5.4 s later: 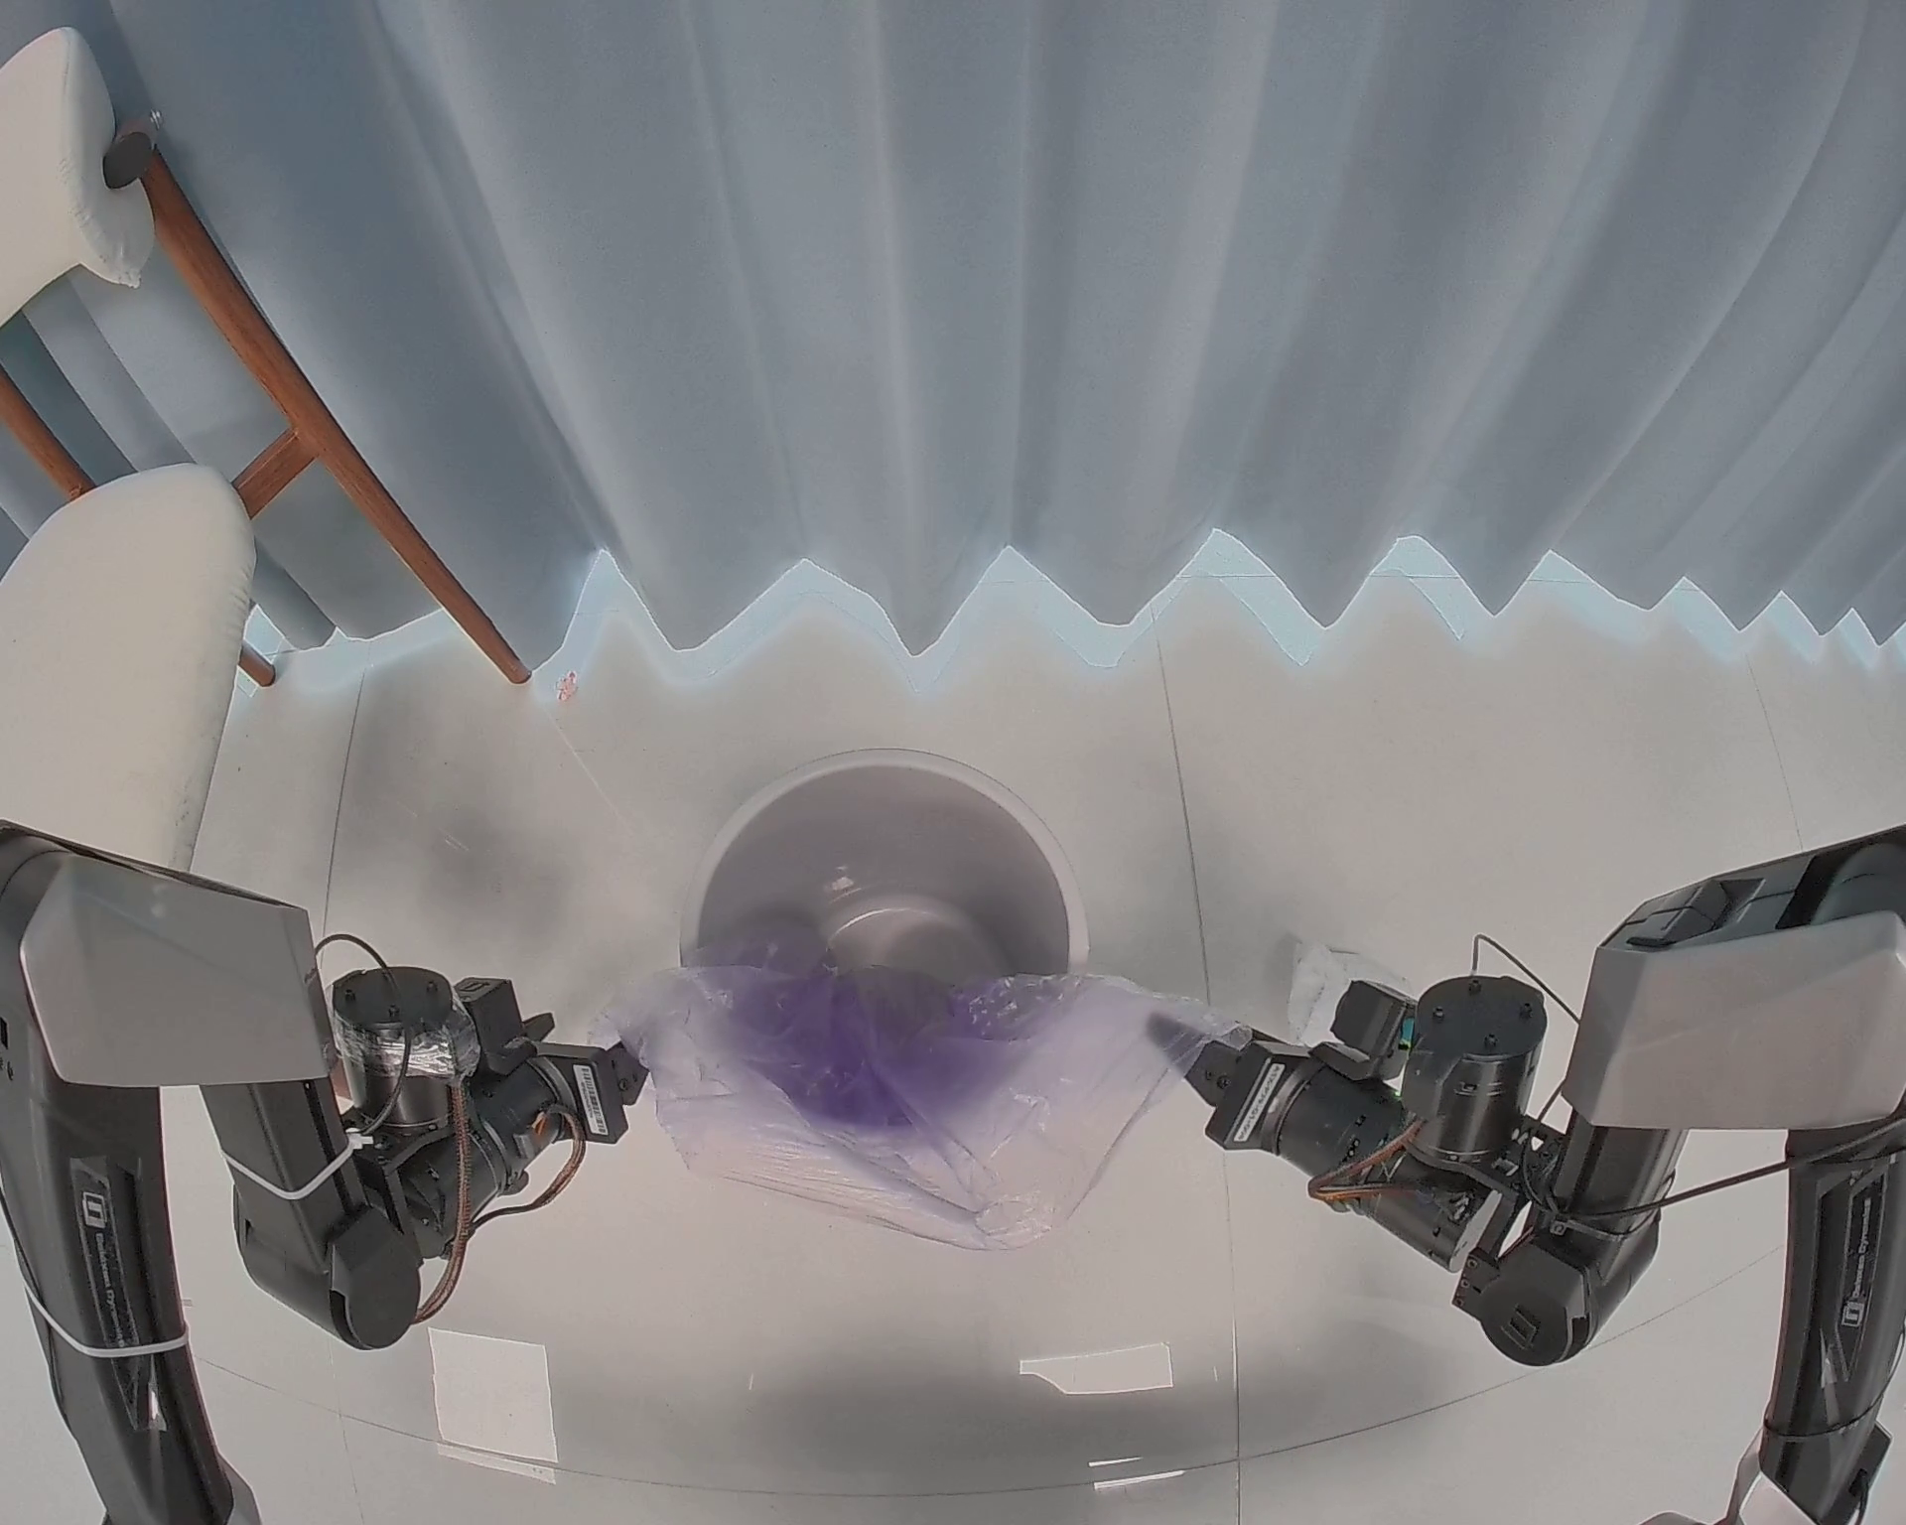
translucent purple plastic bag: (896, 1084) (899, 1090) (899, 1078) (902, 1093) (904, 1108) (905, 1123) (905, 1138) (905, 1153) (903, 1160) (895, 1159) (890, 1175)
robot's left gripper: (548, 1020)/(654, 1027) (488, 1097)/(629, 1147) (517, 1056)/(662, 1112) (539, 1001)/(684, 1051) (530, 1028)/(675, 1074) (537, 1027)/(682, 1074) (527, 990)/(674, 1029) (528, 968)/(668, 982) (531, 968)/(664, 968) (536, 966)/(659, 949) (546, 1012)/(664, 996)
robot's right gripper: (1157, 1035)/(1229, 1043) (1147, 1183)/(1269, 1126) (1141, 1155)/(1264, 1095) (1119, 1128)/(1244, 1069) (1095, 1147)/(1220, 1084) (1095, 1148)/(1220, 1085) (1097, 1104)/(1225, 1052) (1114, 1013)/(1242, 997) (1129, 996)/(1251, 996) (1151, 986)/(1265, 1000) (1146, 1021)/(1256, 1038)

